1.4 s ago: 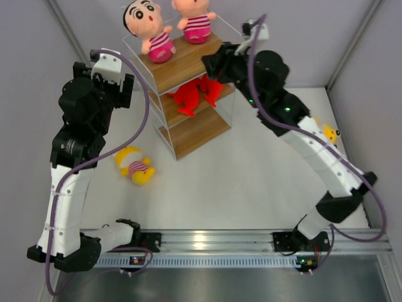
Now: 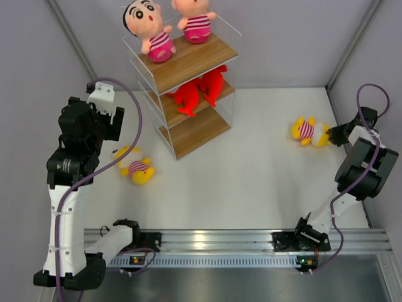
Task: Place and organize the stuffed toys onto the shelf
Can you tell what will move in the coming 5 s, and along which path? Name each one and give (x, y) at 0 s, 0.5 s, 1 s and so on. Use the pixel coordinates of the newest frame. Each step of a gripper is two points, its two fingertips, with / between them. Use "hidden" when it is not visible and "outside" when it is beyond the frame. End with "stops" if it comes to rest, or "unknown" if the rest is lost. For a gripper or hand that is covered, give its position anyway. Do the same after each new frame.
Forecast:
yellow striped plush frog: (314, 133) (288, 129) (243, 131) (205, 140) (185, 134) (177, 128) (173, 126) (171, 125) stops
robot's left gripper: (83, 116)/(112, 121) (83, 117)/(112, 123) (81, 125)/(110, 130) (82, 127)/(111, 132) stops
robot's right gripper: (326, 135)/(328, 138) (310, 117)/(310, 118) (245, 133)/(246, 133) (210, 130)/(210, 130) (189, 126)/(189, 126) (180, 123)/(181, 123) (173, 119)/(174, 119) (173, 121)/(173, 120) (173, 120)/(173, 119) (172, 122)/(175, 117) (173, 127)/(179, 116)

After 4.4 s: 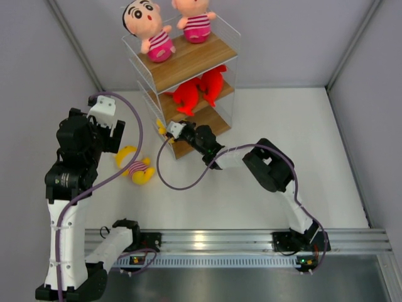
robot's left gripper: (84, 126)/(112, 133) (84, 126)/(113, 133) (84, 126)/(113, 133) (86, 127)/(114, 135) (108, 151)/(129, 160) (107, 150)/(124, 153) (120, 154)/(130, 155) (122, 151)/(123, 151) (121, 154)/(121, 154) (128, 161)/(128, 161) (135, 164)/(135, 164)
robot's right gripper: (172, 120)/(174, 118) (172, 128)/(178, 117) (173, 127)/(181, 114) (177, 128)/(187, 114) (185, 133)/(196, 117) (186, 126)/(200, 109) (188, 125)/(203, 107) (175, 131)/(187, 113) (136, 161)/(145, 146) (133, 173)/(145, 160) (130, 173)/(141, 162)

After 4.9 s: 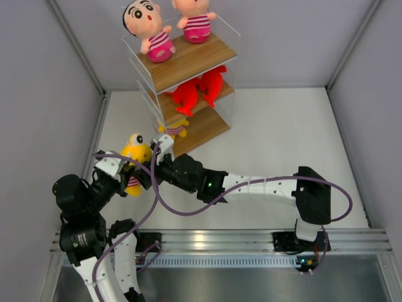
yellow striped plush frog: (135, 163) (150, 167) (169, 164) (200, 138) (202, 139) (201, 127) (201, 119) (202, 115) (203, 118) (205, 125) (185, 155)
robot's left gripper: (135, 164)/(135, 164) (137, 164)/(137, 164) (127, 159)/(147, 171) (121, 160)/(141, 170) (120, 161)/(141, 171) (119, 163)/(139, 173) (118, 164)/(138, 174) (117, 164)/(137, 174) (117, 164)/(137, 174) (120, 163)/(140, 173) (130, 160)/(151, 177)
robot's right gripper: (132, 172)/(144, 160) (136, 169)/(137, 168) (176, 167)/(176, 166) (213, 134)/(214, 133) (208, 143)/(209, 142) (205, 127)/(206, 127) (207, 119)/(208, 119) (205, 113)/(206, 113) (208, 118)/(208, 118) (208, 128)/(208, 128) (196, 159)/(197, 159)

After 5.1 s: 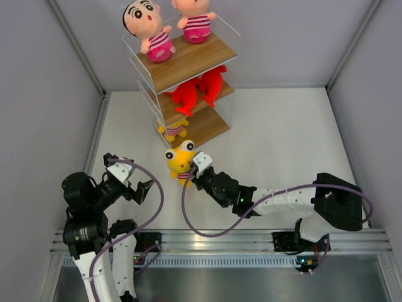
yellow striped plush frog: (181, 162) (162, 176) (161, 174) (156, 176) (150, 177) (156, 171) (179, 154) (201, 131) (205, 116) (204, 113) (204, 112)
robot's left gripper: (134, 161)/(154, 179) (148, 169)/(155, 177) (148, 171)/(149, 172) (148, 171)/(149, 172) (148, 171)/(149, 172) (149, 171)/(150, 172) (132, 162)/(151, 177) (128, 162)/(147, 176) (127, 163)/(146, 178) stops
robot's right gripper: (188, 165)/(189, 165) (167, 178)/(167, 177) (168, 184)/(178, 165) (158, 184)/(169, 163) (156, 180)/(164, 167) (157, 172)/(157, 171) (195, 151)/(195, 150) (210, 127)/(210, 127) (207, 112)/(208, 112) (205, 109)/(206, 109) (203, 109)/(206, 108)

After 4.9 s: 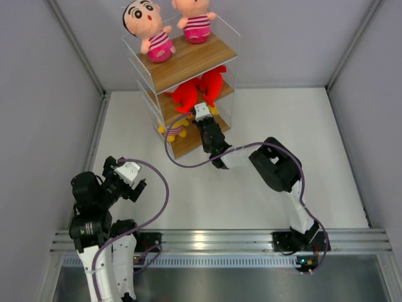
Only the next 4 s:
robot's left gripper: (125, 164)/(145, 179) (125, 164)/(145, 179) (125, 164)/(145, 179) (125, 164)/(145, 179) (125, 164)/(145, 179) (124, 165)/(144, 179) (107, 175)/(129, 183) (97, 181)/(121, 184) (92, 184)/(118, 185)
robot's right gripper: (204, 109)/(205, 108) (201, 109)/(208, 107) (200, 113)/(213, 109) (200, 114)/(215, 109) (199, 116)/(216, 111) (194, 126)/(216, 121) (207, 149)/(232, 141) (266, 155)/(291, 159) (263, 167)/(288, 169)

